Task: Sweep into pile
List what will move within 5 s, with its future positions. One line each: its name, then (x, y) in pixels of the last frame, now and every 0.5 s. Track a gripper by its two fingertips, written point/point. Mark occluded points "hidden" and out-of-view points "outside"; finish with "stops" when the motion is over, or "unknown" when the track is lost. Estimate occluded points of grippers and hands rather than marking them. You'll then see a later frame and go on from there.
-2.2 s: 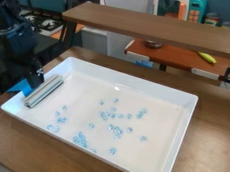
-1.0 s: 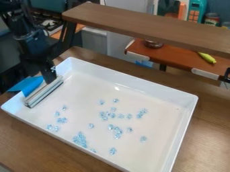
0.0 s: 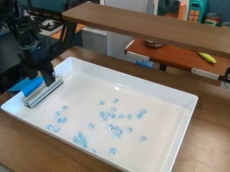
silver metal bar: (44, 92) (44, 92) (44, 92) (46, 93) (49, 97) (60, 104) (77, 115) (94, 117) (120, 129) (142, 142) (117, 105)
blue glass beads: (100, 125) (100, 125) (100, 125) (100, 125) (100, 125) (101, 125) (103, 126) (108, 126) (123, 133) (137, 140) (137, 140)
black robot gripper: (32, 80)/(50, 86) (33, 83)/(51, 89) (36, 85)/(54, 92) (39, 89)/(53, 95) (41, 95)/(51, 99) (53, 103)/(62, 108) (69, 113)/(79, 117) (86, 115)/(97, 119) (112, 128)/(123, 133) (135, 141)/(147, 146) (109, 103)/(121, 107)

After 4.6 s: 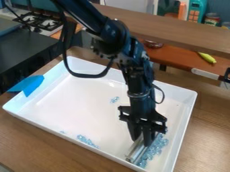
silver metal bar: (143, 142) (111, 96) (95, 91) (100, 100) (110, 106) (109, 104) (106, 99) (102, 95) (91, 96) (70, 103) (64, 102)
blue glass beads: (137, 140) (137, 140) (137, 140) (137, 140) (138, 140) (138, 140) (140, 141) (141, 142) stops
black robot gripper: (135, 141)/(147, 146) (103, 93)/(114, 98) (88, 89)/(98, 93) (94, 97)/(103, 102) (105, 103)/(114, 108) (103, 101)/(113, 106) (100, 97)/(109, 102) (97, 92)/(106, 98) (85, 93)/(94, 99) (62, 99)/(70, 106) (56, 99)/(64, 106)

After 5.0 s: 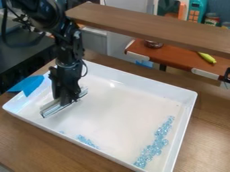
silver metal bar: (64, 102) (67, 111) (79, 118) (90, 126) (107, 136) (129, 145) (126, 134) (90, 97) (68, 93) (49, 98) (38, 100)
blue glass beads: (142, 142) (142, 142) (142, 143) (141, 145) (143, 149) (146, 152) stops
black robot gripper: (56, 99)/(64, 106) (59, 109)/(67, 116) (72, 116)/(80, 122) (85, 123)/(94, 130) (102, 133)/(112, 140) (123, 141)/(135, 147) (119, 129)/(131, 134) (83, 93)/(93, 98) (55, 86)/(68, 91) (29, 86)/(45, 92) (14, 86)/(32, 92)

